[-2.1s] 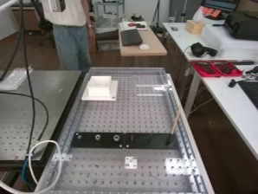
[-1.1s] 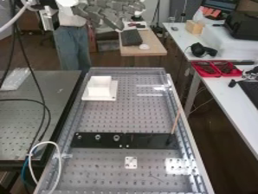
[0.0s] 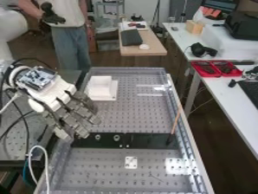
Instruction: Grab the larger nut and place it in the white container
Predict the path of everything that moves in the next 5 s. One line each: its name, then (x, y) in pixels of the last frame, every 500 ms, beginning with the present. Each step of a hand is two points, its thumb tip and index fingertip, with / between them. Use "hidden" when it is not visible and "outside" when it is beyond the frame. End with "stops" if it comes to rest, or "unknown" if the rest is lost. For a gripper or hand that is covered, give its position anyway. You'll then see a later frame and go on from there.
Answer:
five-fingered robot hand: (83, 109)/(96, 112) (83, 125)/(96, 129) (90, 134)/(102, 137) (93, 137)/(103, 139) (93, 137)/(102, 139) (92, 137)/(101, 137) (91, 136)/(99, 138) (91, 137)/(99, 139) (92, 138)/(100, 140) stops
human hand in black glove on the left: (60, 18)/(65, 21) (64, 27)/(68, 30) (65, 29)/(69, 33) (67, 31)/(71, 35) (67, 31)/(70, 36) (67, 31)/(70, 35) (67, 30)/(70, 34) (68, 31)/(71, 34) (68, 32)/(72, 35) stops

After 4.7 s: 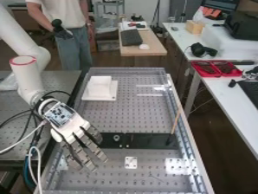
five-fingered robot hand: (93, 139)/(100, 142) (94, 139)/(101, 141) (93, 138)/(100, 140) (93, 138)/(100, 140) (93, 138)/(99, 140) (93, 136)/(99, 137) (103, 106)/(110, 107) (108, 79)/(115, 76) (106, 70)/(113, 66) (102, 74)/(112, 71) (101, 71)/(112, 67)
human hand in black glove on the left: (69, 33)/(72, 37) (69, 33)/(73, 37) (69, 33)/(72, 37) (69, 33)/(72, 37) (69, 34)/(72, 37) (70, 30)/(73, 33) (73, 19)/(77, 21) (74, 14)/(78, 16) (72, 16)/(77, 18) (71, 19)/(76, 21) (71, 11)/(76, 13)
bare human hand on the right: (90, 36)/(92, 41) (90, 36)/(92, 41) (90, 36)/(92, 41) (90, 36)/(91, 41) (90, 36)/(91, 41) (90, 36)/(91, 40) (90, 36)/(91, 40) (89, 36)/(91, 40) (88, 35)/(90, 39) (89, 34)/(90, 39) (99, 33)/(102, 37)

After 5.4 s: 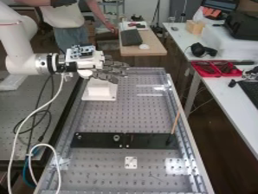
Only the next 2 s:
five-fingered robot hand: (101, 64)/(112, 59) (111, 27)/(127, 19) (113, 27)/(129, 19) (112, 26)/(129, 18) (110, 25)/(130, 18)
bare human hand on the right: (112, 31)/(116, 34) (107, 13)/(111, 16) outside outside outside

